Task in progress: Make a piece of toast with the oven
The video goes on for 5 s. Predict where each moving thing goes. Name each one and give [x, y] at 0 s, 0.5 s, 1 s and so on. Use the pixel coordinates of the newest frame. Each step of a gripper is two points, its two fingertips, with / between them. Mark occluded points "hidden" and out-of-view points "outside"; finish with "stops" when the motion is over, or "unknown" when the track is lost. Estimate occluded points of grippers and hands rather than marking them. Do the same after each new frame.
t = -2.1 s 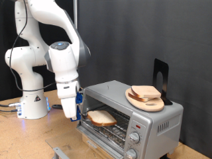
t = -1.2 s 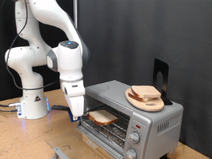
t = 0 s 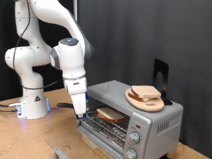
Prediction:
white bread slice: [110, 115] [109, 115] [106, 116] stops
spatula with blue grip block: [82, 111] [79, 110] [72, 110] [64, 108] [59, 104] [58, 99] [58, 93] [69, 88] [79, 82] [93, 77] [104, 76]
gripper: [80, 115]/[79, 111] [81, 115]/[79, 110] [70, 115]/[70, 110] [62, 113]/[62, 108] [57, 109]/[56, 104] [55, 107]/[56, 102] [54, 96]/[54, 91] [54, 91]/[55, 85] [73, 86]/[73, 81] [92, 80]/[91, 76] [104, 78]/[102, 75]

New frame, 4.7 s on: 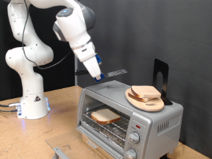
spatula with blue grip block: [100, 74] [107, 78] [110, 82] [112, 84] stops
gripper: [98, 78]/[96, 74] [105, 82]/[103, 78] [109, 86]/[107, 82] [112, 88]/[107, 81] [112, 87]/[108, 81] [113, 80]/[109, 75] [111, 74]/[106, 68] [97, 73]/[93, 67] [76, 75]/[74, 68] [71, 74]/[71, 66] [59, 75]/[64, 62]

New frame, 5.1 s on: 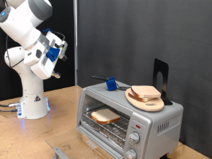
glass oven door with handle: [81, 152] [81, 152] [81, 152] [81, 152] [81, 152] [81, 152] [81, 152] [81, 152] [81, 152] [81, 150] [84, 143]
gripper: [60, 76]/[65, 61] [55, 80]/[64, 63] [43, 92]/[54, 75] [44, 94]/[54, 75] [38, 105]/[50, 86] [35, 123]/[49, 105] [32, 128]/[46, 110] [34, 143]/[48, 127] [43, 150]/[57, 134] [54, 145]/[65, 129] [59, 131]/[68, 113]

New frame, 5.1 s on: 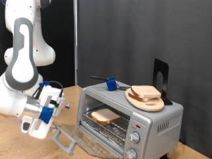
glass oven door with handle: [85, 141] [92, 131] [98, 124] [101, 122] [104, 121] stops
gripper: [60, 128]/[69, 110] [70, 113]/[76, 94] [82, 102]/[88, 84] [89, 98]/[96, 80] [87, 97]/[95, 80] [83, 94]/[90, 76] [68, 93]/[77, 75] [64, 90]/[72, 71] [65, 98]/[75, 79] [77, 103]/[86, 83] [85, 114]/[95, 93]

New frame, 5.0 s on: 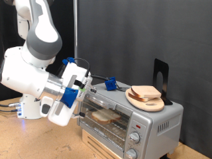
gripper: [85, 114]/[95, 93] [94, 114]/[101, 92] [98, 120]/[105, 98] [104, 134]/[110, 109] [108, 139]/[112, 114] [112, 154]/[116, 129] outside/[117, 136] outside/[117, 146] outside/[124, 153] outside/[130, 148] outside/[133, 147]

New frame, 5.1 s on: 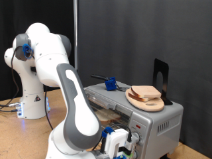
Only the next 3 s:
gripper: outside/[134, 146] outside/[130, 151] [129, 156]/[130, 154] [130, 156]/[130, 153] [130, 157]/[130, 153] [130, 157]/[130, 153] outside/[130, 148]

